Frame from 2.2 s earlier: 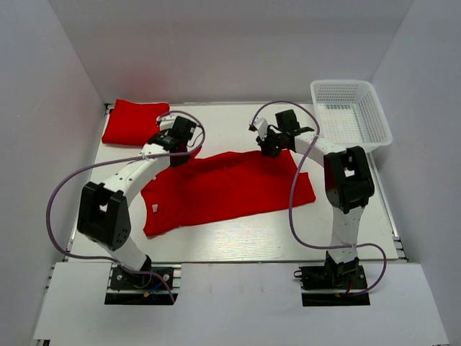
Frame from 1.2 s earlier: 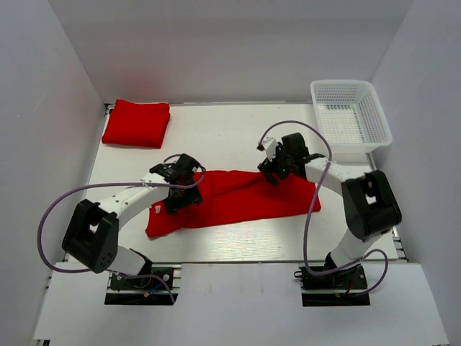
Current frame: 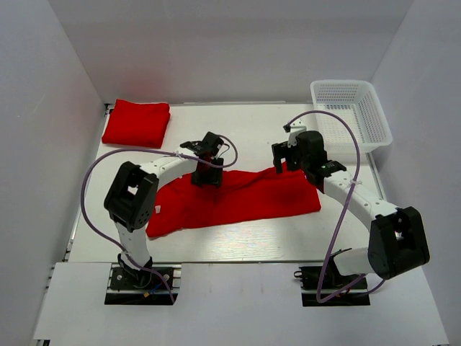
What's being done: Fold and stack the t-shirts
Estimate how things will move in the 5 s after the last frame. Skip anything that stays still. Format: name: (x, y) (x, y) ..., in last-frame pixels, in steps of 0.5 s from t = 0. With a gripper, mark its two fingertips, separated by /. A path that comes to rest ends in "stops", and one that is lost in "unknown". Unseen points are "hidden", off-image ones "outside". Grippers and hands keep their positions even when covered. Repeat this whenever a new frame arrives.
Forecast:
robot's left gripper: (202, 186)/(217, 187) (207, 189)/(207, 189) (189, 192)/(189, 192) (168, 211)/(168, 211) (142, 225)/(165, 215) (165, 196)/(187, 190) (167, 201)/(188, 194) (167, 200)/(188, 192) (165, 199)/(186, 191) stops
robot's right gripper: (274, 162)/(295, 155) (275, 161)/(296, 155) (272, 162)/(293, 156) (269, 164)/(288, 157) (267, 165)/(286, 158) (273, 165)/(294, 163) (253, 164)/(271, 158) (278, 184)/(298, 179) (290, 192)/(313, 192) (282, 169)/(303, 169) (285, 173)/(303, 173)

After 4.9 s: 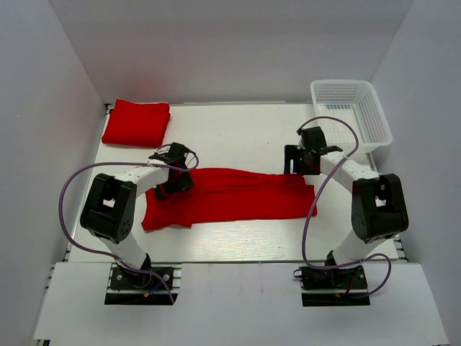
robot's left gripper: (164, 197)/(184, 190) (164, 197)/(184, 190) (163, 197)/(184, 190) (163, 197)/(184, 190) (163, 195)/(184, 188) (162, 193)/(183, 186) (162, 190)/(183, 184) (165, 183)/(186, 177) stops
robot's right gripper: (285, 172)/(304, 173) (292, 174)/(295, 174) (293, 180)/(305, 180) (297, 179)/(297, 179) (295, 160)/(295, 160) (307, 166)/(307, 166) (300, 183)/(322, 185) (287, 187)/(306, 191) (288, 182)/(307, 190) stops

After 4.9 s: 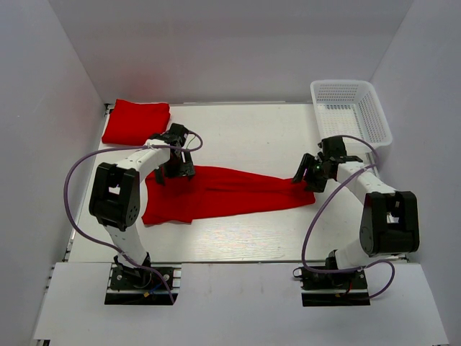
red t-shirt: (218, 194) (218, 194) (218, 194) (225, 191) (233, 185) (229, 189) (229, 189) (230, 189) (230, 189) (230, 189) (237, 178)
robot's left gripper: (165, 184)/(187, 180) (165, 184)/(187, 180) (165, 184)/(187, 180) (166, 183)/(188, 178) (166, 178)/(188, 173) (166, 180)/(188, 174) (165, 183)/(187, 177) (163, 184)/(185, 177) (164, 176)/(186, 169) (174, 172)/(195, 166) (209, 127)/(226, 123)
robot's right gripper: (292, 183)/(304, 189) (292, 183)/(303, 189) (299, 186)/(299, 186) (299, 166)/(299, 166) (294, 130)/(294, 130) (299, 154)/(299, 154) (305, 164)/(305, 164) (305, 173)/(316, 177) (287, 158)/(306, 159) (278, 167)/(295, 170) (272, 199)/(287, 199)

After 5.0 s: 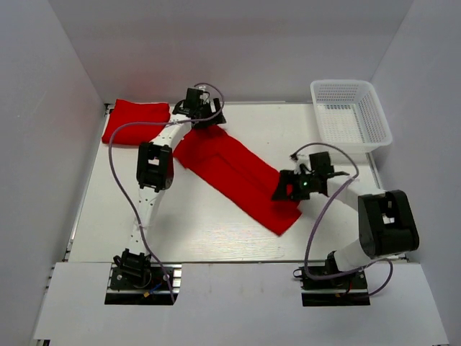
red t-shirt: (237, 177) (228, 174) (226, 172) (226, 172) (226, 172) (226, 172) (226, 172) (226, 173) (226, 168) (225, 156) (225, 150)
robot's left gripper: (209, 127)/(226, 123) (240, 114)/(252, 111) (240, 111)/(253, 109) (224, 82)/(243, 82) (190, 221)/(210, 216) (190, 240)/(210, 235) (201, 240)/(208, 239) (203, 239)/(203, 239) (207, 218)/(207, 218) (204, 181)/(204, 181) (203, 157)/(203, 157)
robot's right gripper: (272, 199)/(287, 199) (237, 231)/(243, 223) (236, 230)/(243, 218) (241, 208)/(256, 196) (248, 215)/(266, 209) (245, 227)/(261, 224) (250, 228)/(257, 228) (255, 229)/(255, 229) (253, 219)/(253, 219) (247, 181)/(247, 181) (248, 155)/(248, 155)

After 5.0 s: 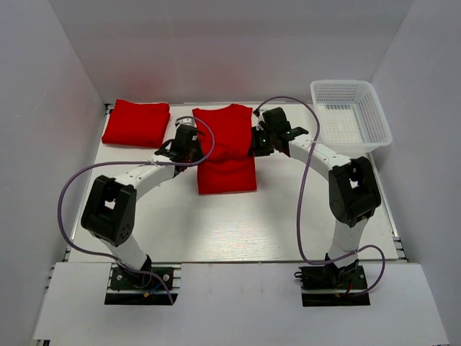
red t-shirt: (225, 150) (225, 148) (225, 148) (225, 148) (225, 148) (225, 148) (226, 159) (230, 174) (227, 166) (228, 164) (228, 161)
robot's left gripper: (203, 157)/(203, 157) (202, 148)/(202, 148) (192, 148)/(212, 143) (189, 162)/(209, 157) (193, 188)/(212, 183) (203, 188)/(205, 188) (206, 197)/(206, 197) (208, 198)/(208, 198) (201, 160)/(201, 160) (201, 152)/(201, 152) (206, 141)/(206, 141)
robot's right gripper: (248, 155)/(248, 155) (249, 150)/(249, 150) (241, 146)/(257, 145) (248, 162)/(264, 161) (247, 182)/(262, 181) (247, 186)/(254, 186) (254, 196)/(254, 196) (262, 197)/(262, 197) (257, 164)/(257, 164) (258, 155)/(258, 155) (257, 146)/(257, 146)

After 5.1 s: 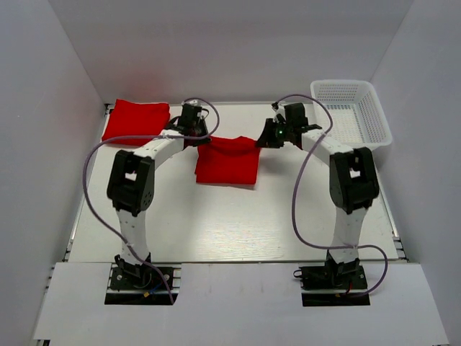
red t-shirt: (228, 161) (228, 161) (228, 161) (228, 160) (217, 151) (195, 131) (174, 117) (156, 114) (146, 113) (142, 117) (138, 117)
robot's left gripper: (204, 141)/(209, 139) (197, 143)/(216, 139) (196, 159)/(215, 159) (211, 156)/(211, 156) (206, 140)/(206, 140) (189, 105)/(190, 105) (169, 97)/(169, 98) (150, 95)/(150, 96) (139, 93)/(139, 93) (128, 98)/(129, 98) (115, 103)/(115, 103)
robot's right gripper: (255, 145)/(258, 145) (250, 140)/(265, 141) (262, 164)/(278, 163) (276, 171)/(295, 168) (280, 172)/(299, 169) (282, 170)/(302, 168) (284, 167)/(304, 167) (280, 162)/(300, 161) (279, 160)/(299, 159) (277, 157)/(297, 156) (278, 156)/(298, 156)

